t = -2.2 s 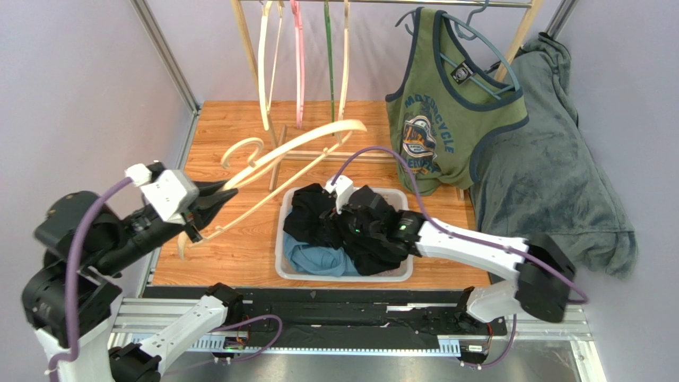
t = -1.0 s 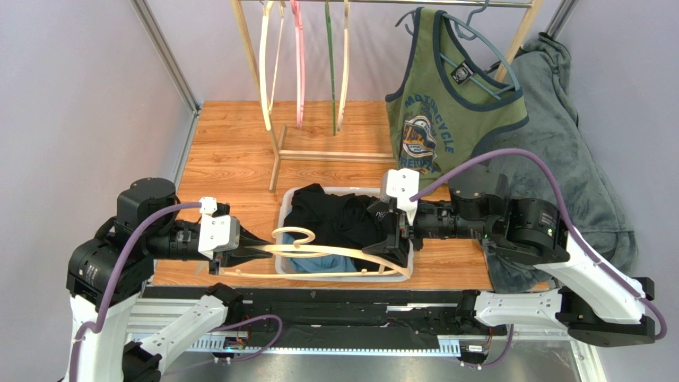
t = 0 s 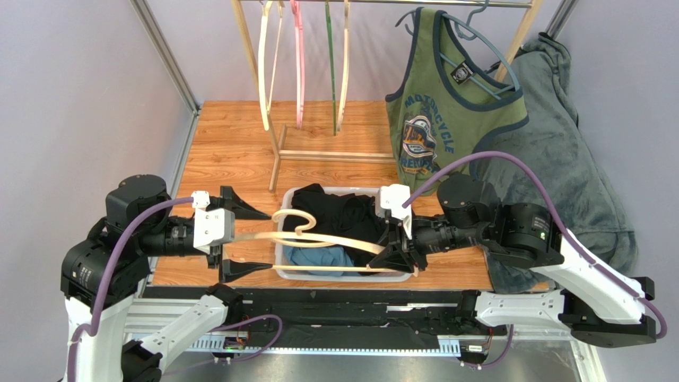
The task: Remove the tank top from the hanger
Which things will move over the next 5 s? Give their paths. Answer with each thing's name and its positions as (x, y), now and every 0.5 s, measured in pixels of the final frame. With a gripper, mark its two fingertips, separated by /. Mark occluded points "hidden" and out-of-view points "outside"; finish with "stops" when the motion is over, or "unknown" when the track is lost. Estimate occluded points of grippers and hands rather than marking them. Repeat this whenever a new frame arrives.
cream plastic hanger: (316, 247) (365, 204) (427, 150) (412, 100) (391, 63) (386, 58) (392, 57) (395, 54) (391, 51) (386, 55) (381, 58)
robot's left gripper: (272, 217)/(274, 262) (236, 194)/(251, 250) (222, 182)/(244, 238) (224, 180)/(246, 235) (223, 182)/(245, 237) (221, 184)/(244, 239) (221, 186)/(243, 240) stops
robot's right gripper: (370, 264)/(371, 257) (424, 236)/(425, 229) (483, 203)/(488, 199) (437, 152)/(444, 150) (406, 109)/(412, 108) (399, 97)/(406, 97) (408, 93)/(415, 93) (411, 84)/(417, 84) (403, 83)/(409, 84) (398, 86)/(404, 86) (383, 88)/(389, 88)

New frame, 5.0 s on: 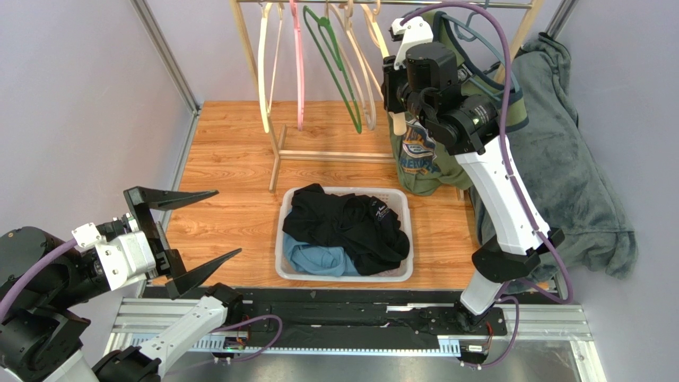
robot's right gripper: (384, 89)/(390, 88) (400, 88)/(425, 85) (488, 82)/(527, 89) (492, 76)/(528, 84) (479, 67)/(504, 71) (469, 70)/(478, 71) (439, 73)/(461, 75) (436, 85)/(466, 85) (450, 74)/(486, 77) (459, 86)/(494, 89) (463, 94)/(468, 94)

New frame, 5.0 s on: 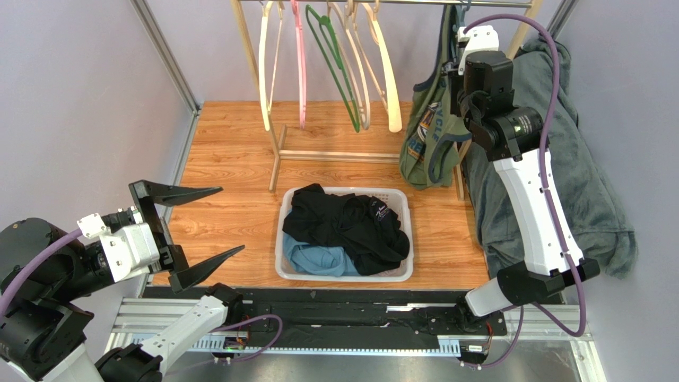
green tank top: (437, 110) (432, 107) (431, 105) (431, 104) (430, 104) (429, 104) (429, 104) (429, 105) (436, 109) (453, 113) (441, 106)
blue plastic hanger: (456, 51) (451, 49) (449, 46) (448, 46) (449, 46) (451, 45) (453, 45) (457, 47) (466, 53) (503, 50) (524, 39)
robot's right gripper: (461, 93)/(466, 93) (463, 73)/(468, 73) (464, 69)/(469, 69) (444, 90)/(465, 90) (452, 87)/(457, 87) (456, 74)/(461, 74) (452, 79)/(457, 79) (458, 58)/(463, 58) (469, 101)/(474, 101) (518, 102)/(524, 101) (532, 76)/(535, 70)

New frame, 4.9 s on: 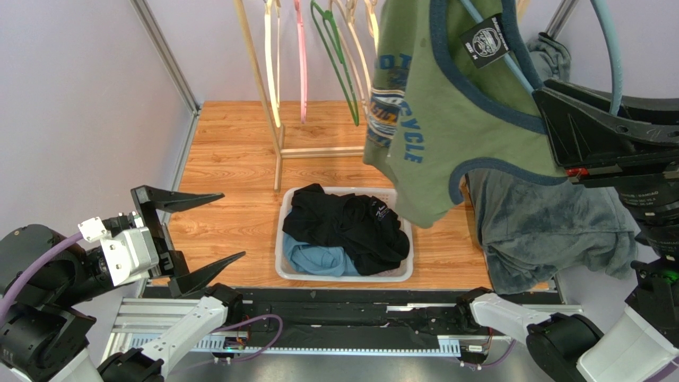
green tank top: (451, 95) (412, 139) (373, 183) (344, 217) (335, 230) (331, 227) (334, 228) (334, 232) (333, 231) (332, 226) (332, 225)
blue plastic hanger: (541, 27) (471, 79) (401, 132) (349, 176) (326, 198) (328, 196) (329, 195) (321, 202) (313, 198) (308, 189) (308, 189)
robot's left gripper: (225, 193)/(246, 247) (226, 194)/(246, 249) (222, 191)/(244, 247) (234, 146)/(257, 199) (266, 180)/(270, 216) (252, 178)/(262, 229) (272, 181)/(275, 199) (275, 193)/(276, 210) (274, 193)/(274, 196) (264, 188)/(265, 191) (264, 189)/(265, 192)
robot's right gripper: (540, 85)/(544, 80) (467, 73)/(470, 68) (415, 159)/(417, 155) (407, 204)/(408, 198) (374, 216)/(374, 211) (380, 212)/(381, 206) (383, 217)/(384, 211) (374, 216)/(374, 211) (369, 212)/(375, 190) (423, 193)/(444, 164) (398, 205)/(416, 182)

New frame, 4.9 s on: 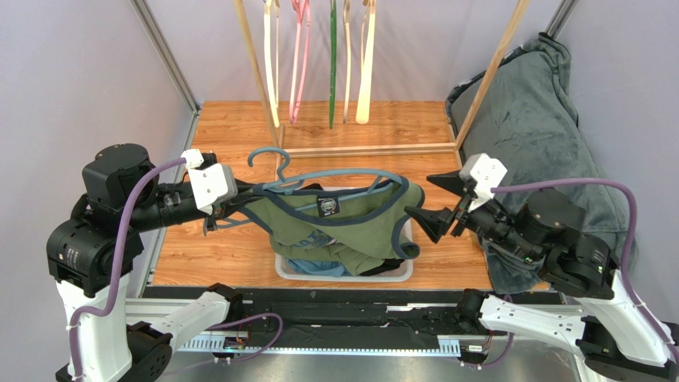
blue plastic hanger: (308, 189) (310, 190) (313, 188) (323, 170) (333, 175) (329, 202) (330, 198) (330, 194) (342, 176) (348, 176) (359, 176)
robot's left gripper: (264, 188)/(265, 191) (263, 189)/(264, 192) (263, 188)/(264, 191) (283, 168)/(284, 170) (292, 165)/(292, 168) (286, 181)/(286, 184) (283, 173)/(284, 176) (278, 158)/(281, 179) (256, 146)/(277, 194) (292, 174)/(304, 192) (298, 174)/(298, 174)
robot's right gripper: (403, 207)/(423, 181) (412, 192)/(412, 192) (417, 198)/(417, 198) (399, 209)/(418, 186) (440, 213)/(459, 178) (381, 221)/(390, 181) (372, 219)/(374, 207) (370, 202)/(370, 201) (391, 194)/(391, 193) (392, 193)/(393, 192) (405, 194)/(406, 193)

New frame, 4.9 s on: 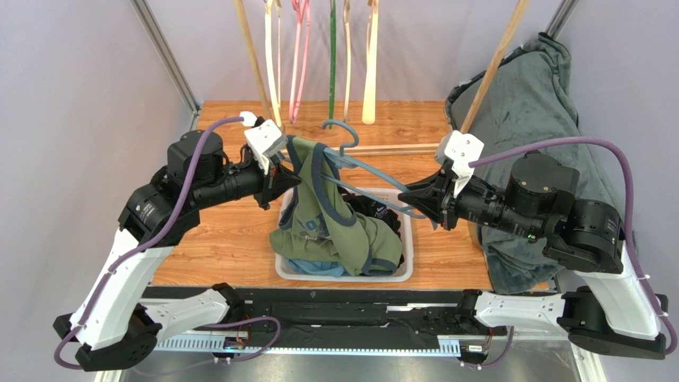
green tank top: (329, 220) (321, 210) (321, 217) (325, 232) (327, 239) (327, 243) stops
blue plastic hanger: (352, 175) (388, 176) (470, 157) (490, 149) (483, 146) (462, 144) (448, 143) (444, 97) (444, 55) (443, 42) (434, 40)
robot's left gripper: (301, 178)/(301, 178) (262, 140)/(262, 140) (290, 147)/(290, 147) (321, 198)/(321, 198) (329, 183)/(338, 207) (317, 211)/(326, 237) (321, 226)/(328, 250) (322, 182)/(334, 216) (295, 173)/(307, 216) (291, 182)/(302, 225) (291, 186)/(301, 228)
robot's right gripper: (400, 194)/(401, 193) (444, 212)/(444, 211) (529, 212)/(529, 212) (536, 195)/(537, 195) (499, 186)/(500, 186) (476, 179)/(478, 179) (467, 178)/(468, 178) (455, 132)/(456, 132) (465, 74)/(467, 74) (456, 61)/(457, 61) (444, 60)/(445, 60)

